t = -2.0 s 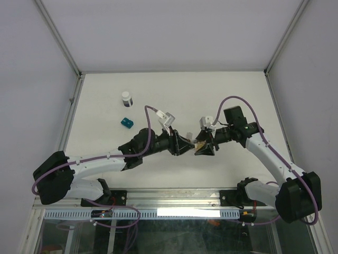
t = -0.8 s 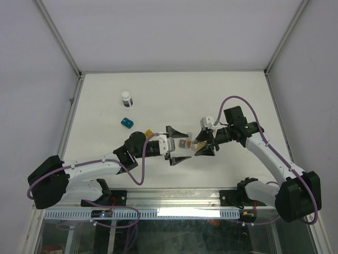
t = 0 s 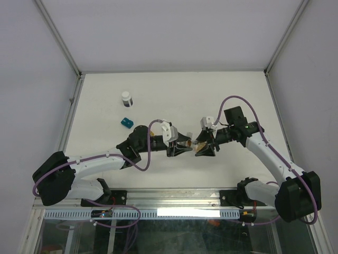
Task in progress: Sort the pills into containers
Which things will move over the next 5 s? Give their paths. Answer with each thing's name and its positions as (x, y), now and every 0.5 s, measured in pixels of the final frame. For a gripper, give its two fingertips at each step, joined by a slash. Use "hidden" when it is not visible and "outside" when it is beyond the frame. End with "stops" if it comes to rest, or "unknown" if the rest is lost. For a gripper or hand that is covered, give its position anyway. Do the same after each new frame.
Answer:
robot's left gripper: (191, 141)/(192, 147) (189, 138)/(194, 139) (183, 135)/(191, 153) (189, 131)/(192, 146) (191, 138)/(192, 146) (192, 139)/(195, 144) (187, 136)/(199, 143) (180, 132)/(188, 152) (189, 130)/(191, 148) (191, 133)/(192, 147) (192, 139)/(193, 145)

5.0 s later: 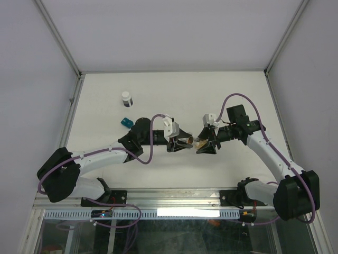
robot's left gripper: (192, 139)/(193, 145) (191, 139)/(194, 143) (188, 138)/(199, 144) (180, 136)/(190, 153) (187, 130)/(190, 149) (191, 134)/(193, 146) (191, 136)/(193, 144) (190, 138)/(194, 142) (187, 135)/(191, 137) (169, 133)/(175, 133) (159, 136)/(165, 136)

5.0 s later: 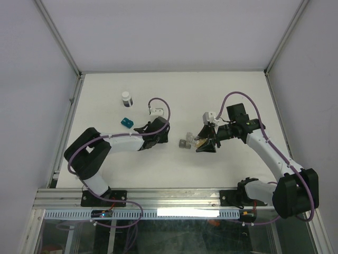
clear pill bottle: (200, 142) (203, 133) (216, 94) (219, 87) (213, 101) (208, 118) (203, 133) (201, 135) (198, 137) (196, 139) (196, 140)
robot's left gripper: (158, 136)/(165, 136) (157, 131)/(169, 131) (161, 124)/(176, 128) (164, 127)/(177, 135) (166, 136)/(172, 138) (173, 138)/(175, 139) (176, 141)/(177, 142) (177, 144)/(179, 145) (174, 146)/(177, 147) (161, 142)/(167, 144) (153, 140)/(166, 144)
robot's right gripper: (196, 149)/(195, 140) (199, 143)/(199, 134) (215, 84)/(219, 75) (228, 79)/(232, 68) (203, 118)/(205, 107) (201, 138)/(203, 128) (201, 140)/(203, 131) (200, 143)/(202, 135) (199, 145)/(200, 137) (198, 147)/(199, 139) (198, 150)/(199, 142)

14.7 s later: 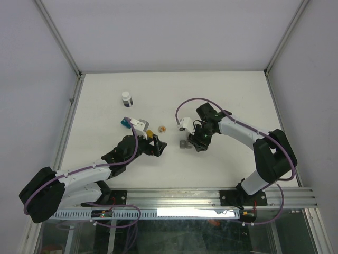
clear pill bottle: (193, 140) (193, 141) (193, 140) (193, 140) (193, 140) (193, 140) (197, 130) (202, 118) (205, 123) stops
robot's left gripper: (152, 139)/(166, 143) (152, 138)/(166, 143) (153, 138)/(166, 143) (153, 138)/(166, 143) (153, 138)/(166, 143) (153, 138)/(166, 143) (157, 135)/(171, 140) (156, 124)/(171, 127) (156, 124)/(168, 127) (158, 128)/(166, 130) (160, 128)/(166, 130)
robot's right gripper: (197, 150)/(199, 142) (198, 150)/(199, 142) (197, 150)/(199, 142) (197, 150)/(199, 142) (198, 150)/(199, 142) (197, 150)/(199, 142) (198, 139)/(200, 131) (197, 123)/(199, 113) (200, 130)/(202, 120) stops

